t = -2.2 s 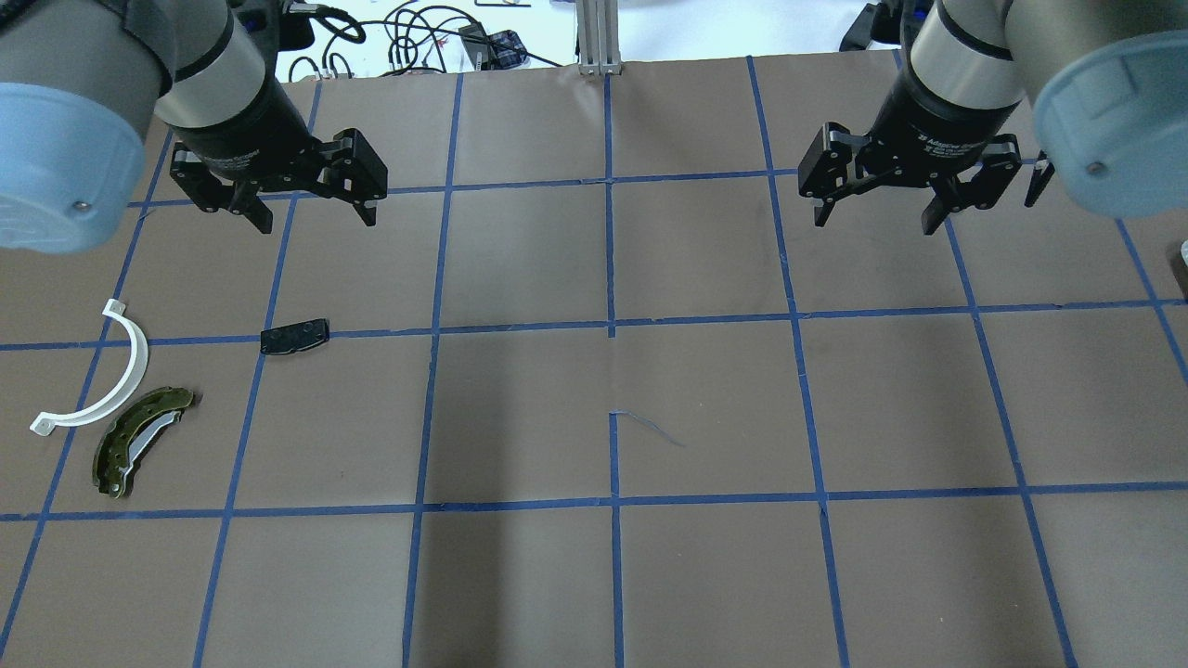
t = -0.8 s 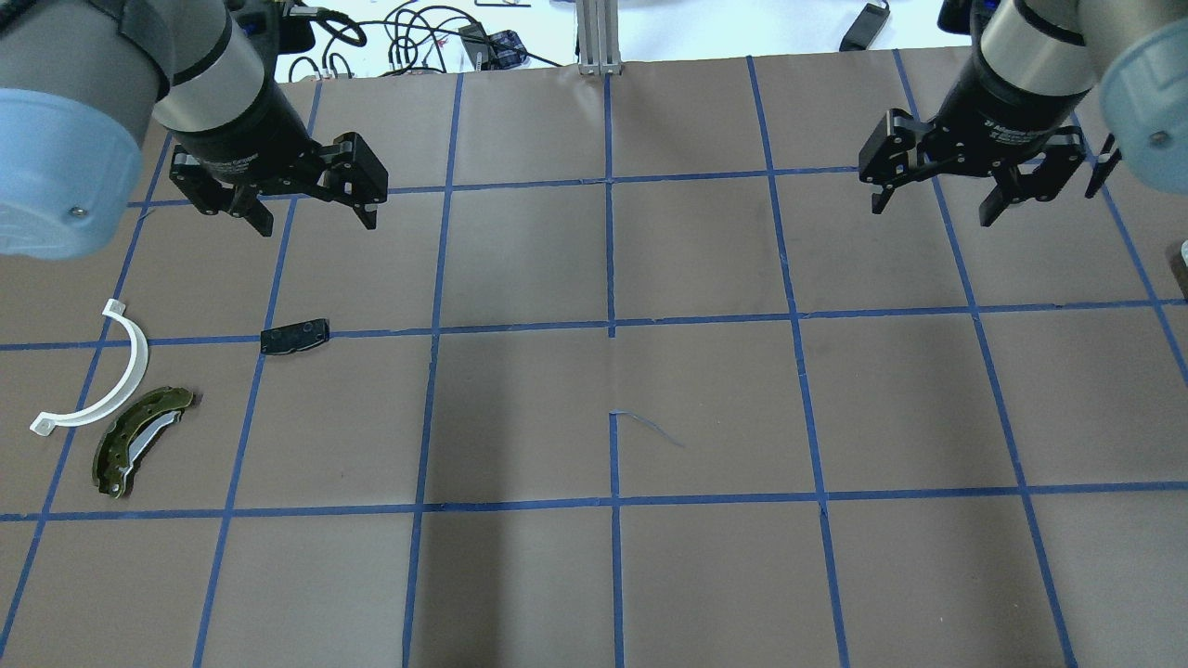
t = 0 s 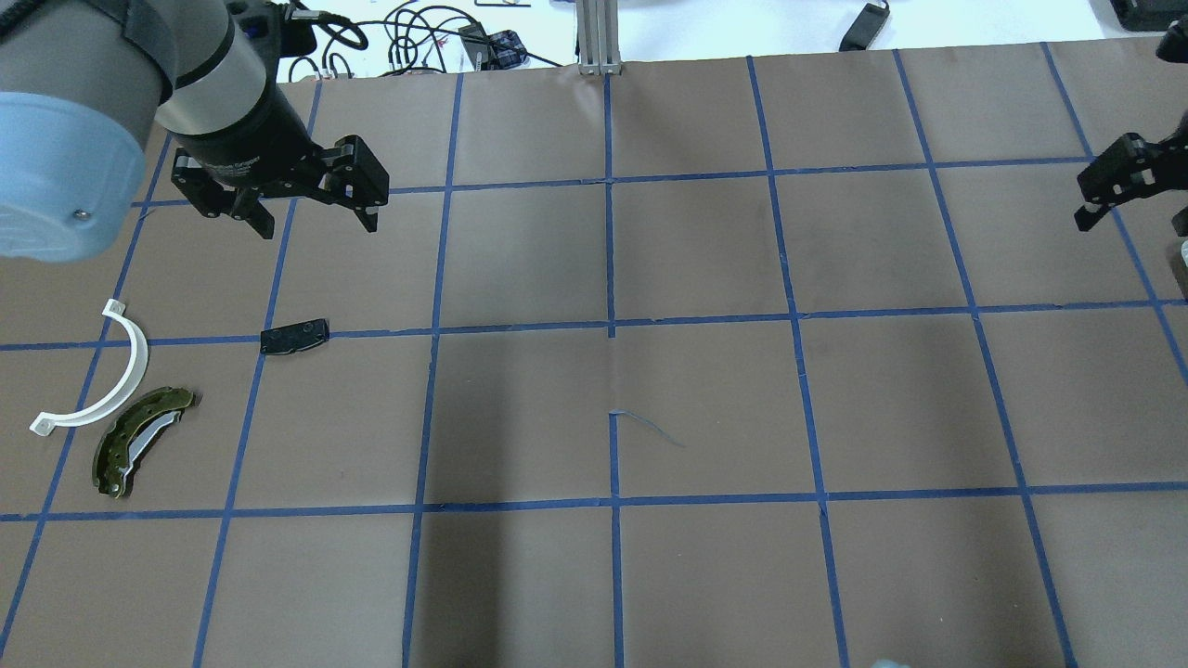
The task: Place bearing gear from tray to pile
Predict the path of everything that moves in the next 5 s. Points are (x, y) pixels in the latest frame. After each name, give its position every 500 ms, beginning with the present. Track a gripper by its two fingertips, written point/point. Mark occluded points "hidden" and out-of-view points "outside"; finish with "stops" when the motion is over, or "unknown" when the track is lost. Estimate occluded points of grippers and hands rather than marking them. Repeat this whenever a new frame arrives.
robot's right gripper: (1085, 221)/(1178, 227) outside outside outside outside outside outside outside outside outside outside

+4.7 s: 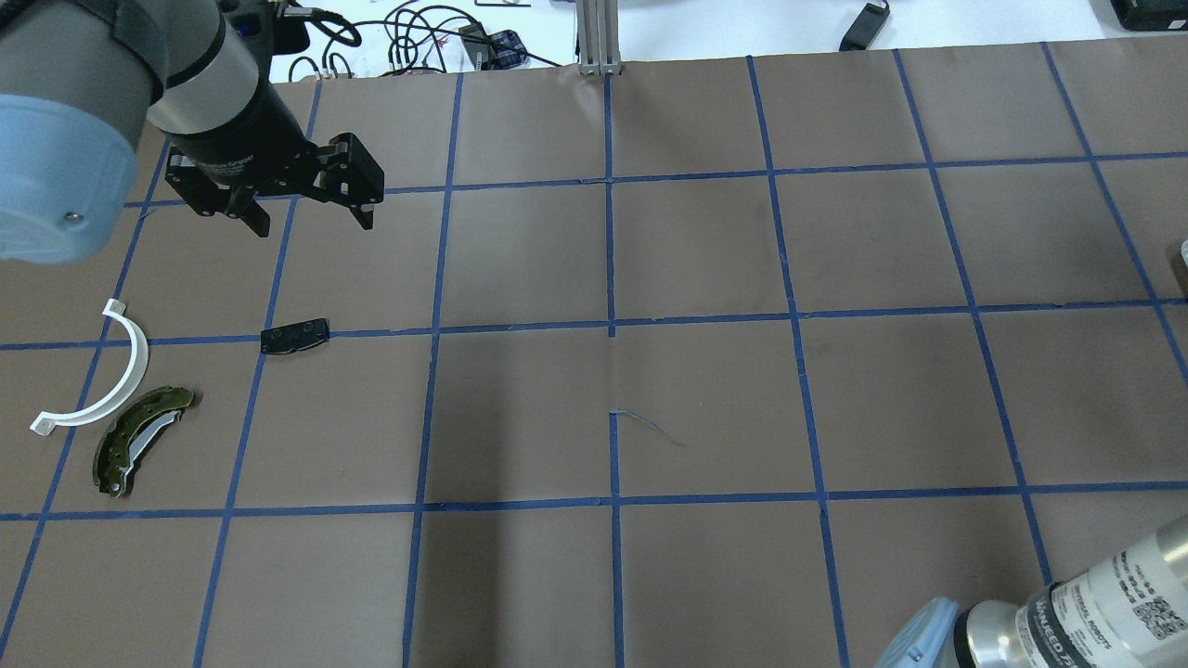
small black bearing gear: hidden hidden (1073, 235) (945, 253) (762, 301) (631, 347) (590, 378) stops
robot's left gripper: (272, 229)/(366, 221) (272, 229)/(366, 222) (272, 229)/(366, 222) (272, 229)/(366, 222) (272, 229)/(366, 221) (271, 229)/(366, 221) (271, 229)/(366, 221) (272, 229)/(366, 221) (285, 223)/(376, 217) (363, 230)/(446, 222) (474, 277)/(548, 274)
robot's right gripper: outside outside (1055, 233)/(1067, 234) (886, 266)/(898, 267) (719, 308)/(730, 309) (614, 349)/(624, 349) (589, 375)/(599, 376) (581, 374)/(606, 377) (593, 334)/(663, 335) (715, 278)/(789, 276) (911, 252)/(990, 244)

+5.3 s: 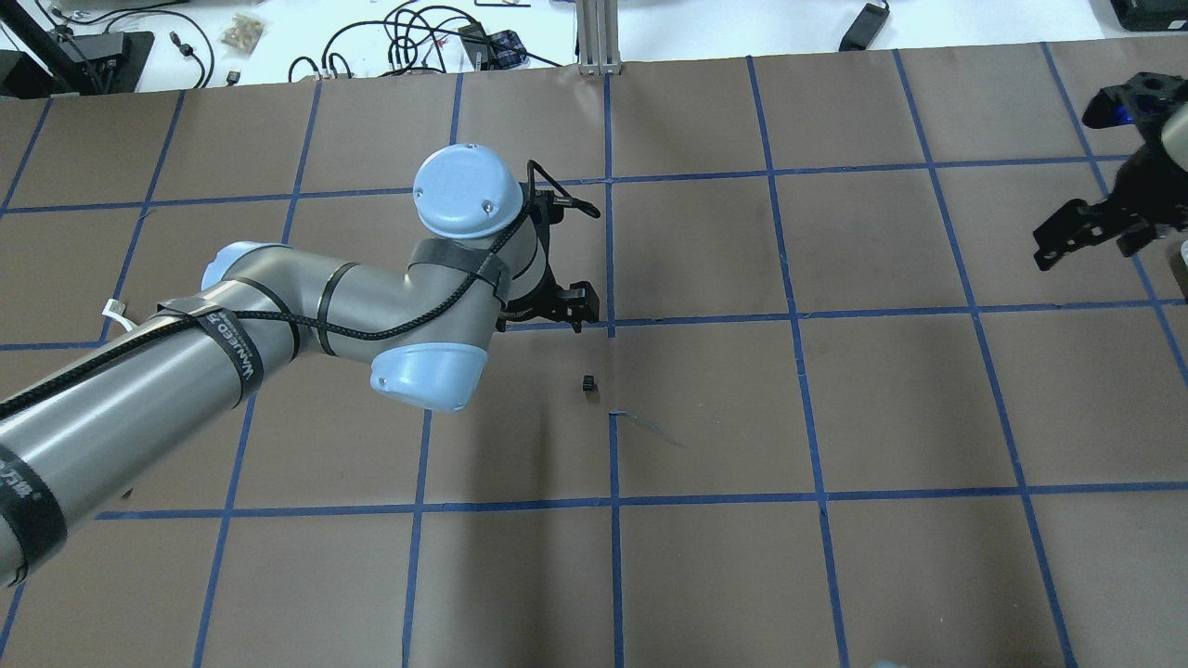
small black bearing gear: (588, 382) (588, 382) (588, 382) (588, 382) (582, 365) (490, 333) (348, 292) (265, 345) (249, 370) (250, 381) (259, 383)
robot's left gripper: (506, 322)/(575, 322) (531, 359)/(597, 362) (552, 376)/(614, 381) (567, 380)/(609, 383) (584, 376)/(593, 377) (503, 306)/(513, 306) (350, 291)/(360, 290) (262, 344)/(272, 343) (243, 378)/(253, 379) (238, 380)/(263, 383) (215, 360)/(276, 363)
robot's right gripper: (1043, 261)/(1123, 249) outside outside outside outside outside outside outside outside outside outside

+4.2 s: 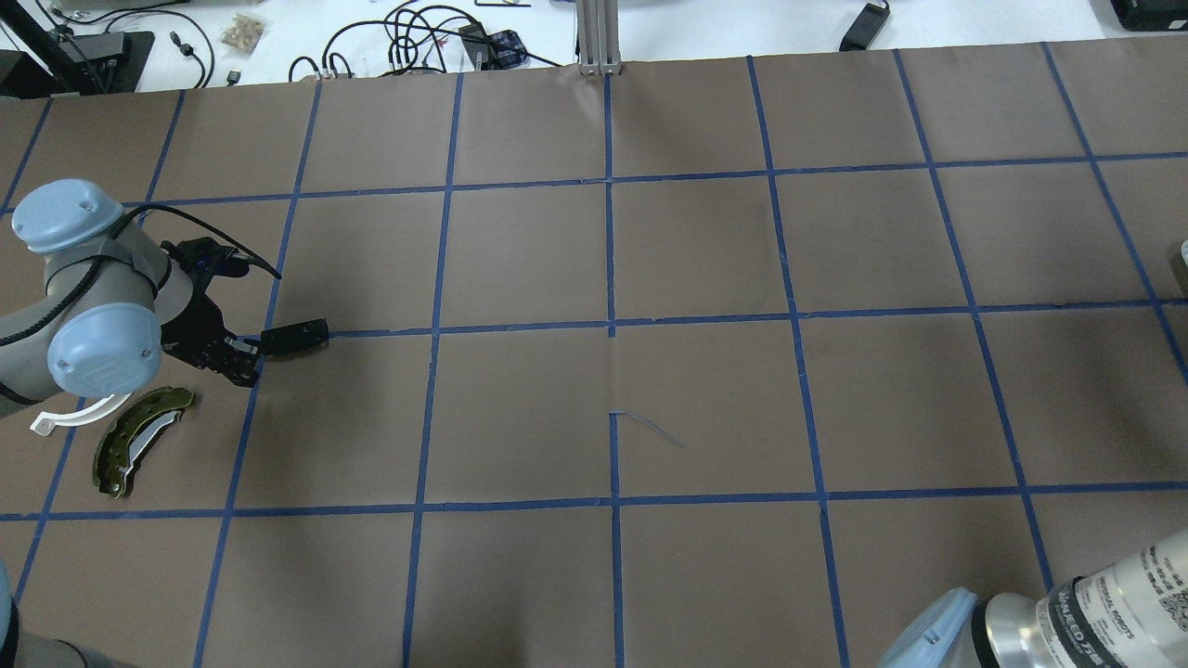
small black bearing gear: (245, 380) (254, 382) (264, 384) stops
small black bearing gear: hidden hidden hidden hidden hidden (696, 321) (653, 343) (578, 375) (564, 389) stops
robot's left gripper: (246, 382)/(255, 383) (229, 378)/(269, 381) (216, 326)/(281, 326) (264, 228)/(344, 218) (287, 211)/(380, 211) (274, 233)/(369, 230) (256, 234)/(351, 226) (254, 237)/(349, 230) (256, 239)/(351, 232) (260, 243)/(354, 236) (374, 281)/(456, 272)
robot's right gripper: outside outside outside (1123, 241)/(1144, 242) (902, 230)/(923, 234) (744, 288)/(764, 292) (648, 345)/(666, 350) (572, 374)/(588, 379) (546, 385)/(571, 393) (548, 342)/(613, 363) (666, 279)/(742, 296)

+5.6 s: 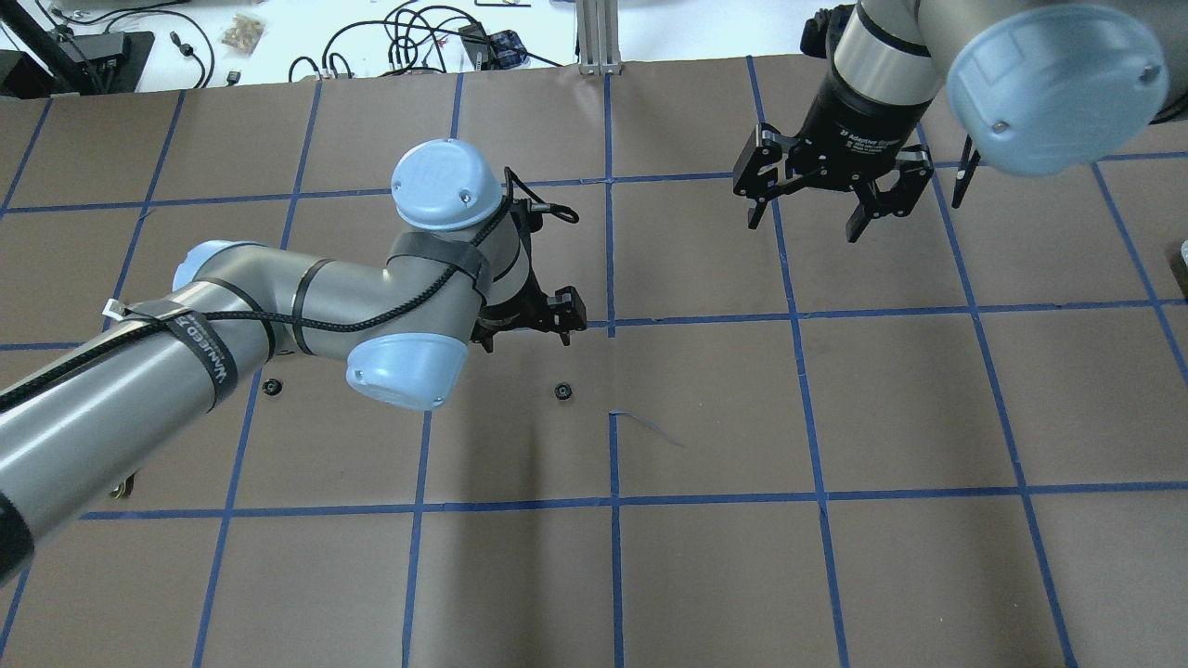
small black bearing gear: (562, 392) (562, 392) (562, 392) (562, 392) (557, 389) (523, 375) (489, 360) (367, 370) (280, 374) (241, 376) (245, 383)
robot's left gripper: (492, 344)/(562, 336) (517, 369)/(583, 366) (523, 381)/(585, 378) (525, 387)/(585, 384) (534, 392)/(584, 391) (551, 389)/(569, 389) (489, 364)/(506, 362) (329, 373)/(347, 372) (246, 379)/(263, 378) (236, 373)/(253, 373) (228, 376)/(261, 376)
robot's right gripper: (756, 223)/(846, 237) (811, 207)/(902, 214) (848, 226)/(945, 232) (850, 242)/(951, 250) (855, 251)/(959, 254) stops

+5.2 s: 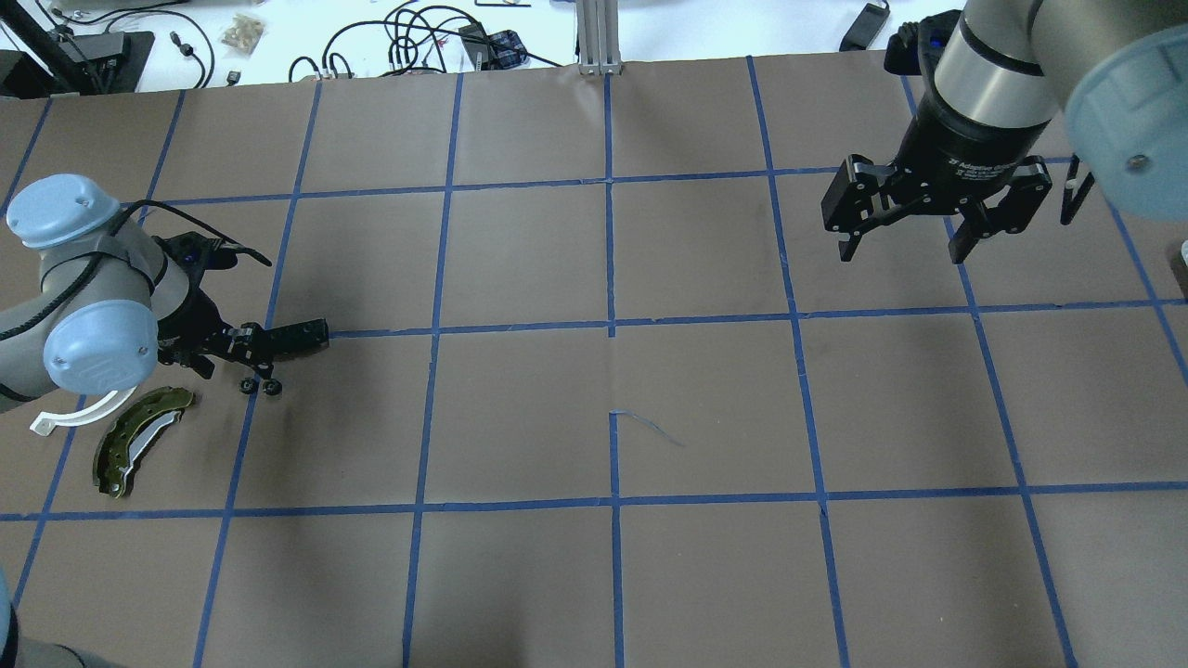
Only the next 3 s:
robot's left gripper: (217, 374)/(266, 374) (214, 350)/(280, 348) (235, 266)/(318, 263) (292, 241)/(387, 242) (301, 227)/(395, 224) (293, 234)/(389, 228) (292, 237)/(389, 231)

